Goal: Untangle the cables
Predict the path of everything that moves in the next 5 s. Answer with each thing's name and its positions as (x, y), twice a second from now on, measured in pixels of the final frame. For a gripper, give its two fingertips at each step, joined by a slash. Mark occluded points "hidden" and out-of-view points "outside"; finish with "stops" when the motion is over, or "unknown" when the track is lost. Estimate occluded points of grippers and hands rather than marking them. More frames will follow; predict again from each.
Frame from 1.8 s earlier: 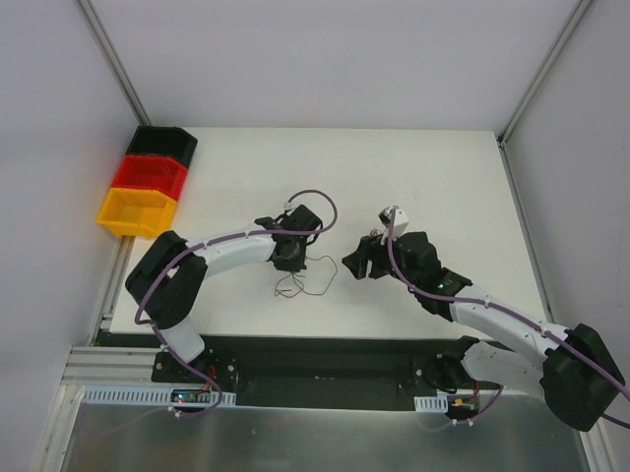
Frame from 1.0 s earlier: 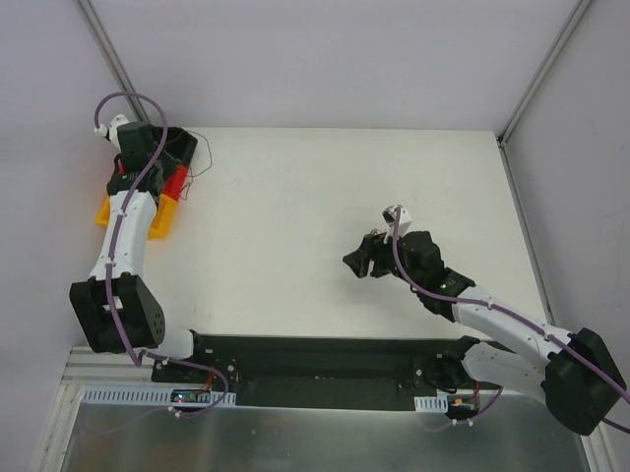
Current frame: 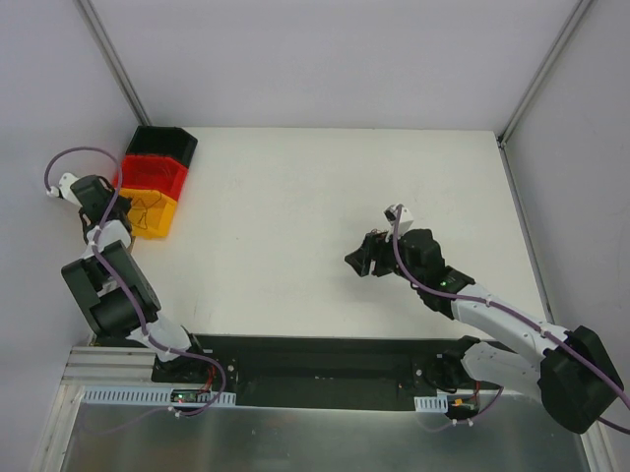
loose black cable: (144, 207) (144, 207) (144, 218) (144, 228) (153, 220) (155, 216) stops
yellow bin: (137, 212) (137, 212) (137, 218) (137, 226) (144, 221) (149, 219) stops
robot's left gripper: (121, 201)/(122, 200) (123, 199)/(123, 198) (134, 212)/(135, 212) (126, 220)/(132, 210) (153, 223)/(158, 217) (144, 211)/(163, 194) (139, 185)/(157, 170) (236, 179)/(258, 171) (304, 215)/(324, 219) (308, 210)/(327, 217) (316, 217)/(334, 225)
robot's right gripper: (346, 257)/(365, 252) (348, 255)/(366, 251) (347, 257)/(366, 253) (347, 258)/(365, 254) (348, 256)/(366, 252) (348, 256)/(366, 252) (348, 256)/(366, 253) (361, 252)/(380, 252) (388, 237)/(402, 242) (390, 233)/(395, 235) (389, 233)/(389, 233)

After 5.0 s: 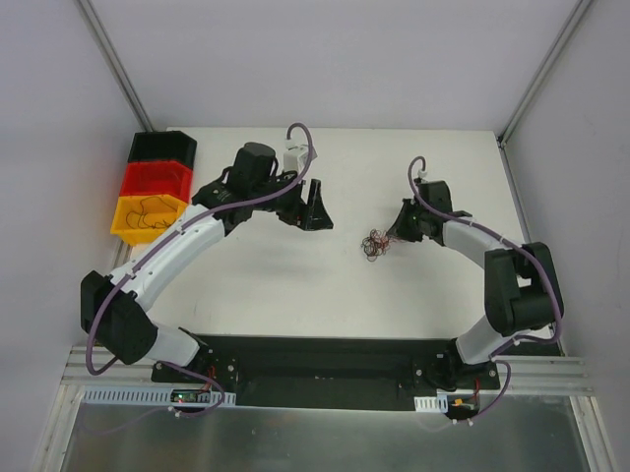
tangled dark cable: (374, 245) (373, 256) (365, 268) (375, 265) (384, 254) (378, 253) (357, 265) (350, 281) stops
thin red cable: (378, 243) (376, 243) (379, 252) (407, 261) (422, 265) (422, 265) (422, 265) (422, 265) (422, 265) (408, 263) (393, 254)
robot's left gripper: (315, 216)/(333, 224) (328, 231)/(346, 239) (359, 241)/(379, 252) (357, 256)/(361, 257) (342, 243)/(363, 255) (370, 252)/(386, 259) (328, 261)/(353, 267) (312, 254)/(338, 264) (306, 259)/(331, 270) (307, 268)/(331, 279) (307, 269)/(331, 279)
robot's right gripper: (389, 233)/(389, 233) (386, 218)/(386, 218) (381, 233)/(381, 233) (397, 228)/(397, 228) (403, 217)/(403, 217) (400, 223)/(400, 223) (393, 236)/(403, 237) (418, 255)/(440, 265) (421, 267)/(437, 272) (403, 272)/(411, 274) (394, 274)/(402, 275)

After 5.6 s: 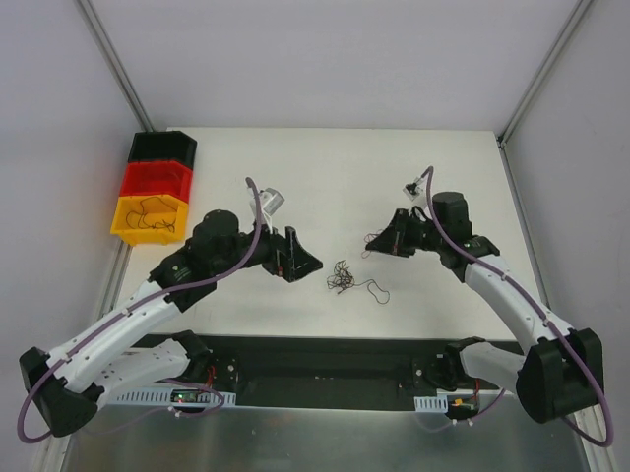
thin red cable: (374, 243) (351, 265) (341, 278) (345, 288) (343, 285) (327, 253) (318, 237) (314, 234) (314, 236) (311, 239) (369, 259)
robot's left gripper: (300, 249)/(322, 263) (313, 241)/(332, 259) (327, 254)/(333, 270) (345, 268)/(349, 280) (343, 270)/(346, 280) (320, 248)/(331, 269) (326, 231)/(334, 260) (332, 233)/(335, 246) (327, 240)/(327, 241) (297, 259)/(299, 260) (269, 266)/(275, 267)
robot's right gripper: (367, 247)/(367, 247) (343, 270)/(343, 270) (341, 291)/(341, 291) (341, 302)/(341, 302) (339, 299)/(339, 299) (322, 259)/(322, 259) (310, 231)/(310, 231) (310, 234)/(310, 234) (311, 227)/(311, 227) (334, 215)/(334, 215) (352, 213)/(352, 213)

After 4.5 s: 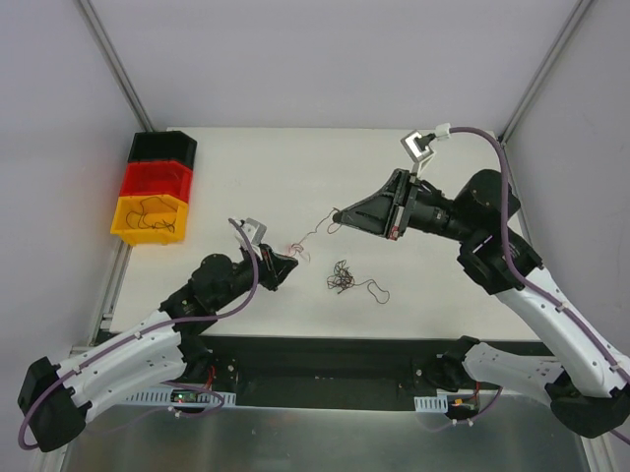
thin red cable: (311, 239) (373, 260) (352, 242) (348, 268) (351, 271) (343, 270) (342, 277) (342, 281) (347, 275) (344, 253) (345, 218)
robot's left gripper: (294, 258)/(296, 259) (269, 264)/(279, 265) (300, 241)/(309, 254) (333, 242)/(336, 255) (349, 253)/(350, 260) (355, 262)/(354, 268) (353, 273)/(351, 279) (349, 284)/(347, 289) (349, 291)/(349, 292) (328, 279)/(329, 279) (288, 288)/(289, 289)
robot's right gripper: (335, 215)/(335, 215) (352, 213)/(352, 213) (344, 227)/(344, 227) (344, 237)/(344, 237) (346, 242)/(346, 242) (342, 243)/(342, 243) (342, 243)/(342, 243) (341, 244)/(341, 244) (341, 245)/(341, 245) (360, 204)/(360, 204) (394, 147)/(394, 147)

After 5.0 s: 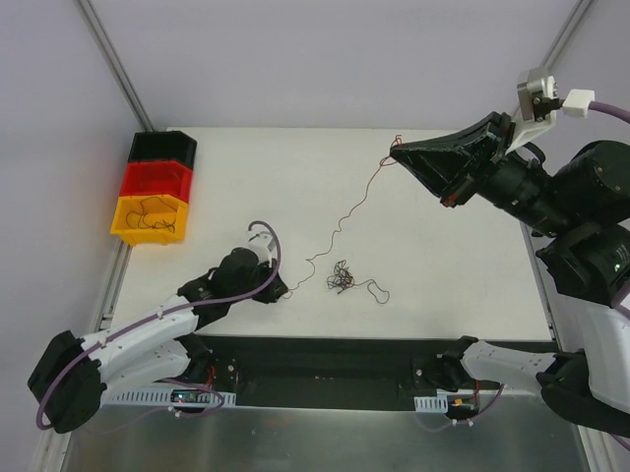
thin red cable: (345, 215) (295, 256) (266, 266) (277, 278) (276, 278) (282, 275) (286, 270) (286, 270) (270, 228) (205, 166) (145, 140)
robot's left gripper: (285, 287)/(286, 287) (248, 262)/(249, 262) (239, 262)/(240, 262) (256, 250)/(257, 250) (242, 256)/(276, 253) (244, 278)/(267, 257) (263, 271)/(281, 250) (278, 256)/(286, 245) (259, 214)/(260, 213) (186, 126)/(187, 126) (136, 130)/(137, 130)
robot's right gripper: (393, 146)/(393, 146) (301, 218)/(301, 218) (280, 268)/(288, 262) (329, 268)/(346, 257) (341, 255)/(360, 246) (341, 254)/(360, 245) (342, 253)/(361, 245) (340, 256)/(358, 249) stops

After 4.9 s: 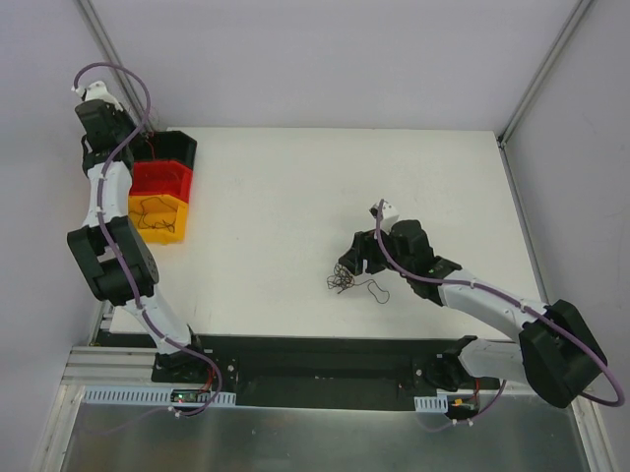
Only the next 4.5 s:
thin red cable: (146, 141) (144, 148) (154, 174) (155, 177) (156, 178) hidden (156, 178) stops
robot's left gripper: (138, 128)/(139, 127) (142, 159)/(143, 159) (133, 179)/(134, 178) (135, 184)/(138, 180) (121, 180)/(135, 161) (238, 179)/(256, 172) (328, 241)/(342, 244) (341, 270)/(353, 273) (337, 266)/(352, 271) (334, 248)/(347, 252)
robot's right gripper: (340, 259)/(357, 253) (339, 259)/(356, 255) (339, 256)/(356, 252) (338, 258)/(355, 255) (338, 259)/(355, 256) (348, 257)/(364, 255) (379, 296)/(397, 298) (386, 303)/(387, 303) (388, 295)/(388, 295) (387, 296)/(387, 296)

